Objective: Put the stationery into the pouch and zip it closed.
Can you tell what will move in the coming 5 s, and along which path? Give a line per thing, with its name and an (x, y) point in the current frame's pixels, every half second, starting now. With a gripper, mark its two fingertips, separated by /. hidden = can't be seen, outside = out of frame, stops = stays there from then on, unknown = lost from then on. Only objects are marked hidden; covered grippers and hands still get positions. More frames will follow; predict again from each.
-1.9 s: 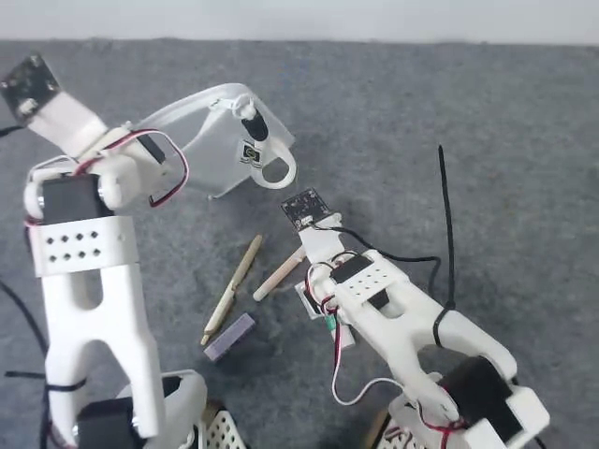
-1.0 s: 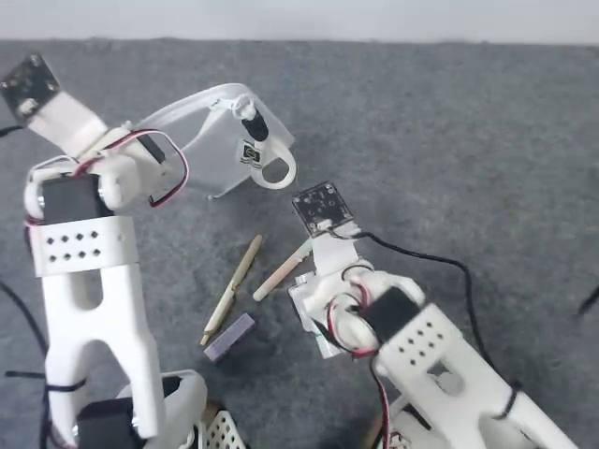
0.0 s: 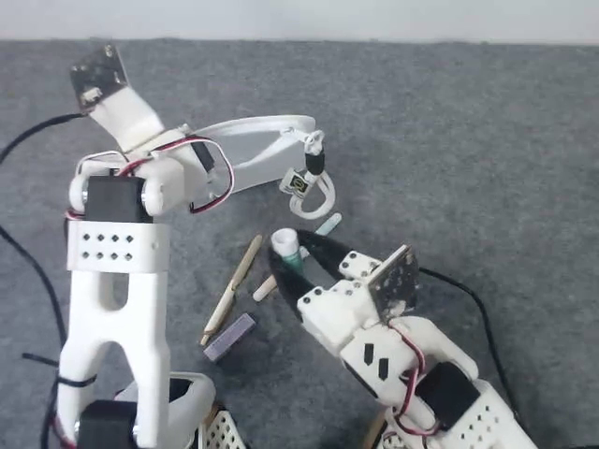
translucent zipper pouch: (243, 157) (244, 157) (246, 158) (246, 158) (247, 158) (247, 158) (246, 158) (241, 157) (238, 156) (228, 152) (204, 144)
green and white glue stick: (290, 262) (278, 239) (278, 209) (260, 151) (261, 142) (262, 135) hidden hidden hidden hidden hidden
left gripper: (197, 163)/(194, 157) (197, 164)/(194, 158) (200, 165)/(197, 159) (200, 165)/(198, 159) (201, 165)/(199, 159) (202, 165)/(199, 159) (201, 165)/(198, 159) (194, 163)/(191, 158) (190, 162)/(187, 157) (176, 162)/(172, 156) (149, 163)/(145, 157)
right gripper: (271, 245)/(297, 232) (259, 228)/(286, 209) (262, 200)/(292, 174) (240, 137)/(269, 118) (243, 125)/(270, 109) (248, 116)/(274, 102) (262, 121)/(290, 104) (271, 132)/(299, 114) (287, 162)/(316, 145) (293, 198)/(320, 184) (293, 221)/(320, 212)

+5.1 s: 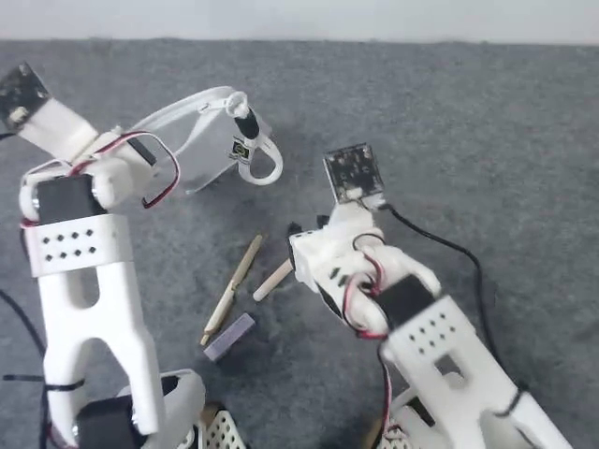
translucent zipper pouch: (198, 142) (198, 142) (198, 142) (198, 142) (198, 142) (198, 142) (198, 142) (202, 143) (207, 144) (210, 144) (216, 145)
pink and blue pen: (298, 257) (298, 257) (298, 257) (298, 256) (299, 255) (306, 257) (312, 254) (315, 262) (317, 272) (311, 273) (306, 258)
left gripper: (143, 163)/(139, 157) (143, 163)/(139, 157) (143, 163)/(139, 157) (143, 163)/(139, 157) (143, 163)/(139, 157) (143, 163)/(139, 157) (143, 163)/(139, 157) (149, 162)/(145, 157) (155, 162)/(152, 156) (160, 161)/(156, 156) (168, 161)/(164, 155)
right gripper: (293, 224)/(320, 217) (299, 240)/(327, 235) (301, 239)/(328, 234) (303, 237)/(330, 234) (304, 236)/(331, 234) (310, 233)/(327, 234) (312, 225)/(326, 227) (315, 223)/(328, 225) (317, 224)/(330, 226) (308, 231)/(324, 230) (303, 225)/(321, 223)

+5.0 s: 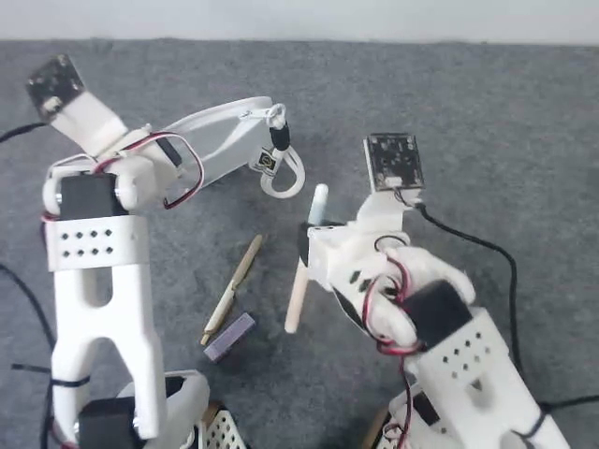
pink and blue pen: (306, 258) (300, 233) (295, 208) (291, 184) (296, 162) (277, 126) (261, 121) (245, 115) (232, 110) hidden hidden
right gripper: (303, 225)/(321, 223) (301, 205)/(320, 202) (299, 184)/(319, 181) (300, 164)/(320, 160) (309, 148)/(329, 144) (281, 118)/(306, 116) (259, 110)/(283, 105) (238, 101)/(259, 95) (222, 100)/(241, 91) (225, 128)/(246, 113) (228, 156)/(251, 135)

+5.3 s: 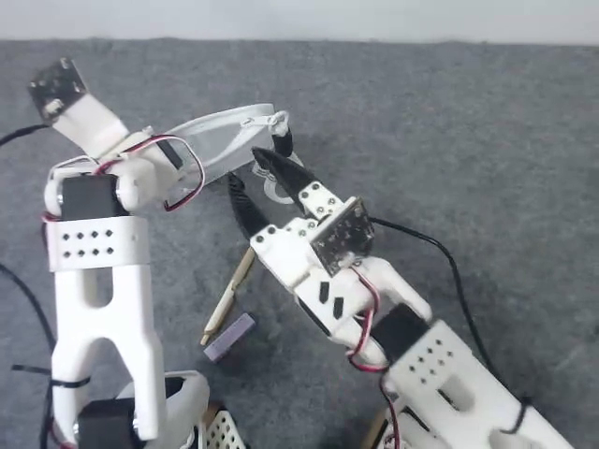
translucent zipper pouch: (218, 148) (199, 145) (180, 142) (166, 140) stops
beige pen: (232, 289) (232, 289) (232, 289) (232, 289) (232, 289) (226, 288) (230, 291) (231, 291) (230, 290) (230, 288) (244, 294)
purple pencil lead case: (229, 337) (229, 337) (229, 337) (229, 337) (229, 337) (229, 337) (229, 337) (229, 337) (229, 337) (228, 335) (246, 345)
left gripper: (169, 164)/(166, 158) (148, 164)/(144, 159) (127, 165)/(123, 160) (114, 166)/(109, 162) stops
right gripper: (230, 173)/(254, 149) (240, 200)/(263, 183) (249, 228)/(272, 217) (246, 247)/(271, 239) (234, 262)/(259, 257) (227, 254)/(253, 253) (241, 265)/(266, 262) (242, 251)/(267, 249) (233, 255)/(258, 253) (235, 255)/(258, 253) (244, 251)/(260, 251)

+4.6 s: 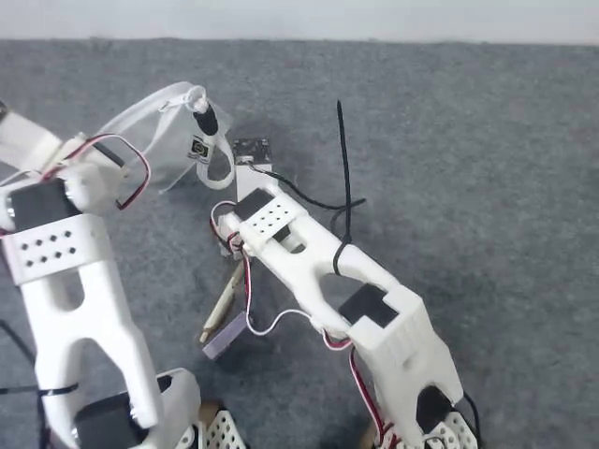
beige pen: (230, 288) (247, 296) (285, 297) (299, 296) (299, 296) (299, 296) (299, 296) (300, 296) (301, 296) (305, 298) (309, 301)
purple pencil lead case: (227, 335) (251, 347) (282, 353) stops
left gripper: (114, 166)/(109, 162) (114, 166)/(109, 162) (114, 166)/(109, 162) (114, 166)/(109, 162) (114, 166)/(109, 162) (114, 166)/(109, 162) (114, 166)/(109, 162) (114, 166)/(109, 162) (115, 166)/(111, 161) (122, 165)/(118, 160) (128, 164)/(124, 158)
right gripper: (236, 254)/(258, 253) (246, 251)/(260, 251) (269, 254)/(284, 254) (292, 248)/(309, 248) (294, 239)/(313, 238) (282, 247)/(302, 245) (281, 249)/(301, 247) (273, 257)/(292, 255) (278, 259)/(295, 255) (282, 259)/(299, 254) (286, 258)/(303, 253)

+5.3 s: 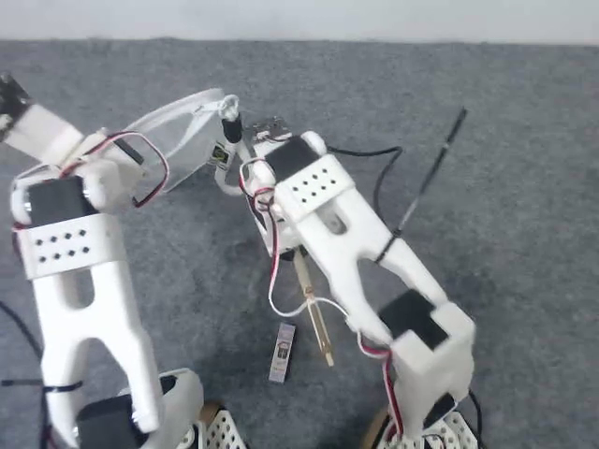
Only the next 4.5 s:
translucent zipper pouch: (181, 142) (183, 143) (185, 143) (185, 143) (197, 143) (220, 154) stops
beige pen: (312, 302) (306, 290) (300, 277) (286, 236) (272, 180) (260, 149) (236, 134) (223, 138) hidden hidden
left gripper: (132, 163)/(128, 157) (134, 163)/(131, 158) (137, 164)/(133, 158) (138, 164)/(134, 158) (152, 165)/(148, 159) (171, 173)/(168, 167) stops
right gripper: (288, 258)/(305, 253) (287, 250)/(303, 244) (285, 241)/(301, 236) (276, 198)/(294, 192) (268, 140)/(291, 135) (256, 114)/(280, 108) (218, 120)/(237, 106) (203, 127)/(222, 113) (211, 142)/(234, 123) (226, 156)/(261, 125)

